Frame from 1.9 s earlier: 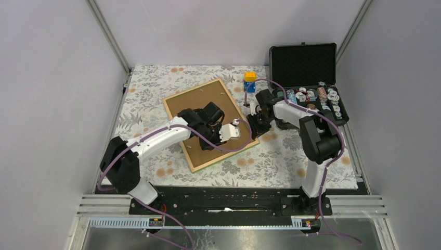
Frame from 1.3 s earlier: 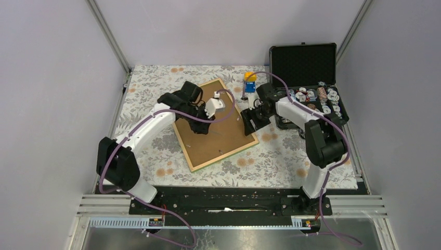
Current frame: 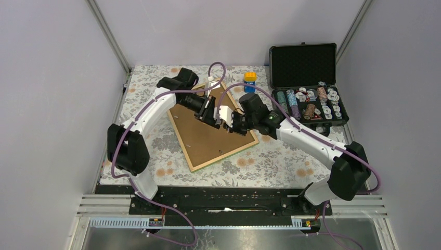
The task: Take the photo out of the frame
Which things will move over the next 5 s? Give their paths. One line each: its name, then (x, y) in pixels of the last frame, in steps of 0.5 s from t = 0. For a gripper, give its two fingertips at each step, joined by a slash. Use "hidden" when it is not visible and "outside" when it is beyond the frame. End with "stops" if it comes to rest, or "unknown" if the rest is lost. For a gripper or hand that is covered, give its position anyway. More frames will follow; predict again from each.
orange-handled screwdriver: hidden (218, 119) (255, 130) (273, 132) (276, 130) stops
robot's left gripper: (219, 126)/(220, 127) (208, 118)/(214, 118) (192, 112)/(204, 116) (185, 112)/(198, 114) (178, 112)/(192, 112) (176, 118)/(190, 117) (196, 135)/(205, 149) (207, 152)/(211, 167) (212, 156)/(214, 163) (211, 158)/(212, 160) (210, 158)/(211, 160)
robot's right gripper: (227, 130)/(227, 130) (232, 127)/(232, 127) (272, 144)/(272, 144) (285, 149)/(285, 149) (287, 147)/(290, 146) (285, 151)/(295, 145) (274, 140)/(287, 133) (265, 135)/(278, 131) (260, 132)/(272, 130) (255, 134)/(266, 134) (249, 135)/(257, 138)

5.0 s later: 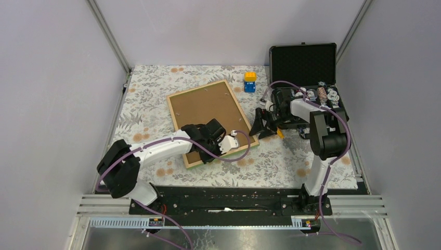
green wooden picture frame: (210, 122) (210, 122) (211, 121) (210, 120) (208, 118) (210, 102) (212, 81) (189, 82) (176, 92) (187, 115) (190, 121)
beach landscape photo: hidden hidden hidden hidden hidden hidden hidden hidden (176, 91) (189, 118) (191, 121)
brown backing board: (210, 122) (210, 122) (211, 121) (210, 120) (208, 118) (210, 102) (212, 81) (187, 84) hidden hidden hidden
robot's left gripper: (210, 158)/(211, 160) (213, 154)/(214, 156) (212, 155)/(212, 157) (209, 156)/(210, 158) (206, 141)/(211, 151) (172, 94)/(188, 101) (141, 78)/(158, 76) (125, 80)/(141, 74) (109, 78)/(125, 70) (110, 81)/(127, 75) (113, 87)/(130, 81)
robot's right gripper: (249, 135)/(258, 138) (243, 135)/(248, 141) (240, 135)/(243, 140) (238, 136)/(239, 139) (237, 136)/(238, 138) (239, 126)/(241, 126) (243, 105)/(246, 104) (233, 105)/(234, 101) (233, 104)/(233, 100) (230, 122)/(230, 119) (231, 131)/(231, 127)

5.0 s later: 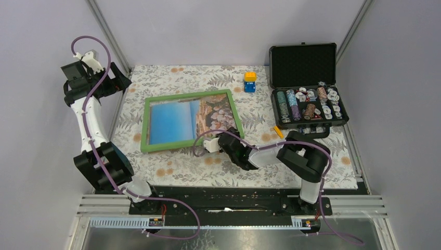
green wooden picture frame: (190, 121) (188, 124) (188, 128) (189, 128) (187, 132) (189, 141) (191, 141) (192, 140) (194, 139) (196, 132) (198, 125)
beach landscape photo: (191, 121) (188, 124) (188, 128) (189, 128) (187, 132) (189, 141) (191, 141) (192, 140) (194, 139) (196, 132) (198, 125)
robot's left gripper: (113, 87)/(130, 81) (118, 96)/(135, 91) (159, 97)/(173, 99) (187, 90)/(199, 93) (198, 101)/(209, 104) (205, 107)/(215, 112) (144, 126)/(149, 129) (143, 170)/(147, 173) (150, 164)/(153, 167) (153, 138)/(158, 142) (152, 128)/(158, 130)
robot's right gripper: (231, 131)/(231, 127) (227, 144)/(227, 127) (229, 171)/(227, 152) (240, 149)/(246, 132) (246, 137)/(256, 123) (239, 123)/(249, 113) (228, 114)/(238, 106) (225, 118)/(235, 112) (226, 121)/(236, 114) (227, 122)/(237, 115) (230, 120)/(240, 114)

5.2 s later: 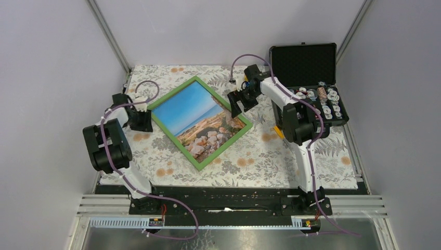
robot's left gripper: (146, 129)/(153, 130) (155, 133)/(165, 128) (161, 131)/(169, 124) (171, 118)/(180, 114) (162, 121)/(175, 119) (150, 106)/(168, 108) (160, 115)/(176, 118) (166, 125)/(176, 126) (171, 126)/(175, 126) stops
robot's right gripper: (232, 117)/(243, 112) (231, 120)/(242, 115) (233, 133)/(242, 130) (233, 153)/(242, 149) (234, 148)/(245, 144) (241, 115)/(256, 107) (245, 117)/(261, 110) (245, 118)/(261, 112) (245, 119)/(261, 113) (244, 122)/(260, 116) (242, 135)/(256, 131)

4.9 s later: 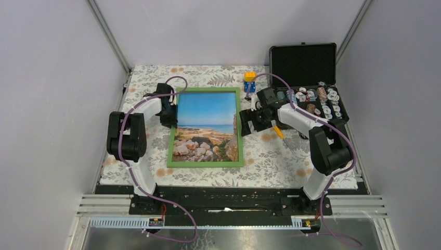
green wooden picture frame: (206, 127) (205, 126) (204, 125) (203, 122) (203, 119) stops
robot's left gripper: (172, 127)/(176, 127) (171, 127)/(174, 127) (170, 126)/(174, 126) (170, 123)/(173, 122) (163, 119)/(176, 119) (183, 121)/(193, 136) (202, 140)/(205, 158) (196, 138)/(201, 157) (202, 142)/(206, 161) (204, 145)/(207, 164) (206, 144)/(208, 162)
robot's right gripper: (242, 135)/(256, 131) (241, 136)/(255, 132) (241, 135)/(254, 132) (241, 136)/(255, 132) (243, 140)/(257, 135) (247, 146)/(260, 140) (246, 150)/(258, 147) (241, 153)/(248, 154) (241, 156)/(247, 157) (244, 157)/(251, 156) (244, 157)/(251, 157)

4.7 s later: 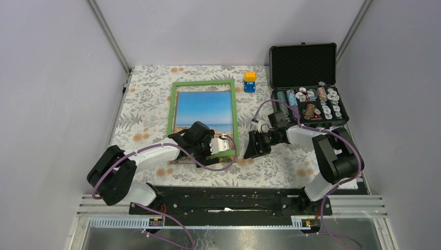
robot's left gripper: (205, 144)/(208, 162) (205, 143)/(208, 161) (205, 139)/(209, 157) (206, 135)/(209, 153) (209, 139)/(211, 157) (209, 143)/(210, 161) (209, 142)/(211, 159) stops

